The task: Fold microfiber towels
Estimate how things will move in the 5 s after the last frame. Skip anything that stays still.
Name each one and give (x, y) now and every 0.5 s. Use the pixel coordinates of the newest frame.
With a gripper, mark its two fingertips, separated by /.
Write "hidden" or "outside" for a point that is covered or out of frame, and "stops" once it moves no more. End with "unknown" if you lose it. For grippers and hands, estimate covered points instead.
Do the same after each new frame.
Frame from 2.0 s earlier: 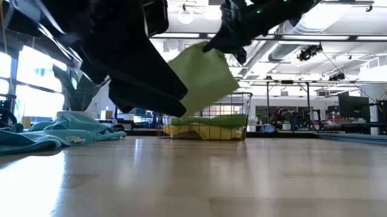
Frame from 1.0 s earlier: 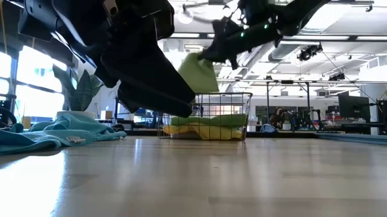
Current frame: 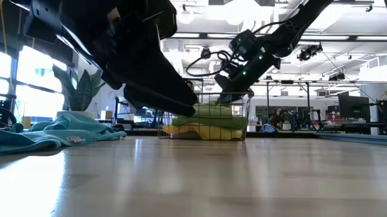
blue microfiber towel: (33, 142) (33, 142) (33, 142) (33, 142) (34, 142) (53, 147) (77, 151) (85, 151) stops
robot's left gripper: (194, 116)/(196, 107) (194, 116)/(196, 107) (193, 78)/(196, 64) outside outside outside (171, 115)/(174, 106) (167, 61)/(151, 29) (52, 137)/(31, 118) (37, 125)/(19, 99) (44, 121)/(27, 96)
robot's right gripper: (217, 106)/(217, 106) (217, 106)/(220, 105) (227, 48)/(230, 52) (257, 21)/(251, 33) (325, 5)/(298, 28) outside/(304, 14) outside/(298, 8) (278, 32)/(271, 40) (238, 88)/(238, 86) (224, 131)/(219, 121) (195, 143)/(186, 128)

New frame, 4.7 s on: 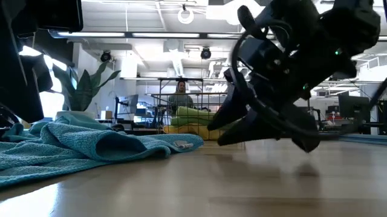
blue microfiber towel: (85, 151) (85, 151) (87, 150) (90, 149) (93, 148) (100, 141) (107, 135) (112, 130) (112, 133) (136, 124) (215, 97)
robot's left gripper: (37, 123)/(18, 96) (44, 121)/(27, 96) (47, 120)/(29, 96) (48, 120)/(29, 96) (114, 72)/(101, 50) (165, 60)/(169, 53) (172, 46)/(180, 49) (179, 61)/(188, 64) (141, 105)/(149, 109) (116, 116)/(123, 118) (166, 46)/(176, 41)
robot's right gripper: (217, 143)/(208, 130) (191, 153)/(180, 138) (189, 153)/(182, 143) (193, 155)/(193, 155) (197, 110)/(197, 110) (195, 71)/(195, 72) (177, 65)/(177, 65) (177, 67)/(177, 67) (176, 66)/(176, 66) (187, 39)/(187, 39) (230, 15)/(230, 15)

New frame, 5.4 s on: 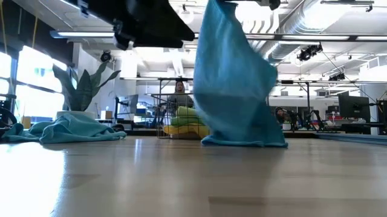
blue microfiber towel: (235, 87) (216, 102) (212, 101) (224, 93) (224, 95) (220, 98) (207, 111) (217, 120) (225, 126) (222, 133) (220, 139)
robot's left gripper: (184, 46)/(194, 40) (194, 18)/(205, 12) (182, 39)/(194, 40) (207, 94)/(217, 101) (207, 87)/(220, 101) (194, 90)/(202, 99) (191, 81)/(199, 90) (217, 86)/(228, 92) (213, 109)/(224, 114) (218, 128)/(228, 134) (226, 138)/(237, 142)
robot's right gripper: outside (209, 28)/(209, 28) (200, 25)/(200, 25) (200, 6)/(200, 6) (200, 9)/(200, 9) (200, 10)/(200, 10) (214, 41)/(214, 41) (259, 80)/(259, 80) (298, 75)/(284, 78) (310, 140)/(290, 126) (282, 155)/(272, 137)

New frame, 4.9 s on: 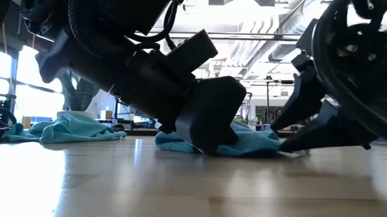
blue microfiber towel: (221, 139) (220, 139) (220, 140) (221, 140) (221, 135) (214, 127) (207, 107) (208, 100) (209, 98) (206, 100) (204, 101)
robot's left gripper: (225, 137)/(236, 142) (240, 105)/(245, 105) (235, 129)/(239, 132) (228, 114)/(236, 124) (227, 90)/(237, 100) (214, 79)/(224, 95) (197, 79)/(210, 91) (178, 80)/(191, 90) (192, 86)/(204, 87) (198, 86)/(212, 87) (192, 97)/(204, 97)
robot's right gripper: (281, 148)/(272, 129) (285, 161)/(275, 143) (268, 153)/(263, 140) (265, 157)/(264, 155) (239, 130)/(239, 130) (207, 100)/(207, 100) (202, 58)/(202, 58) (212, 26)/(212, 26) (212, 33)/(212, 33) (200, 28)/(200, 28) (203, 31)/(203, 31)

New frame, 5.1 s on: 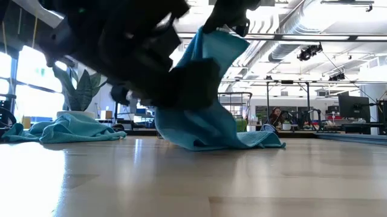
blue microfiber towel: (204, 101) (201, 102) (196, 101) (186, 115) (180, 124) (200, 120) (212, 115) (212, 109) (212, 103) (211, 90) (214, 70)
robot's left gripper: (186, 106)/(196, 107) (171, 130)/(171, 131) (159, 105)/(159, 105) (138, 113)/(138, 113) (131, 112)/(131, 112) (175, 98)/(175, 98) (218, 58)/(218, 58) (197, 9)/(197, 9) (179, 38)/(179, 38) (107, 66)/(107, 66) (153, 13)/(153, 13)
robot's right gripper: (205, 33)/(205, 33) (210, 37)/(210, 37) (223, 42)/(223, 42) (233, 39)/(231, 41) (266, 53)/(253, 58) (282, 81)/(270, 87) (274, 113)/(264, 111) (273, 139)/(267, 130) (283, 135)/(279, 132) (281, 82)/(281, 82) (261, 30)/(261, 30)

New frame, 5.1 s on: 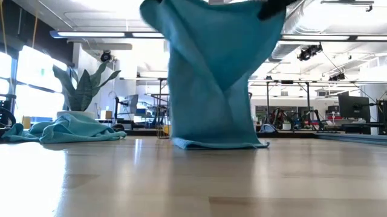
blue microfiber towel: (215, 66) (214, 63) (216, 61) (233, 65) (216, 65) (221, 90) (227, 116) (235, 130) (233, 135) (233, 139) (234, 142)
robot's left gripper: (161, 4)/(161, 4) outside outside (180, 2)/(180, 2) outside (99, 63)/(99, 63) (120, 91)/(120, 91) (159, 105)/(159, 105) (164, 119)/(164, 119) (175, 120)/(174, 122) (168, 111)/(165, 118)
robot's right gripper: (259, 19)/(259, 19) outside outside outside (264, 17)/(264, 17) (324, 37)/(324, 37) (315, 86)/(315, 86) (288, 115)/(288, 115) (275, 121)/(275, 121) (278, 123)/(276, 121) (280, 123)/(276, 119)

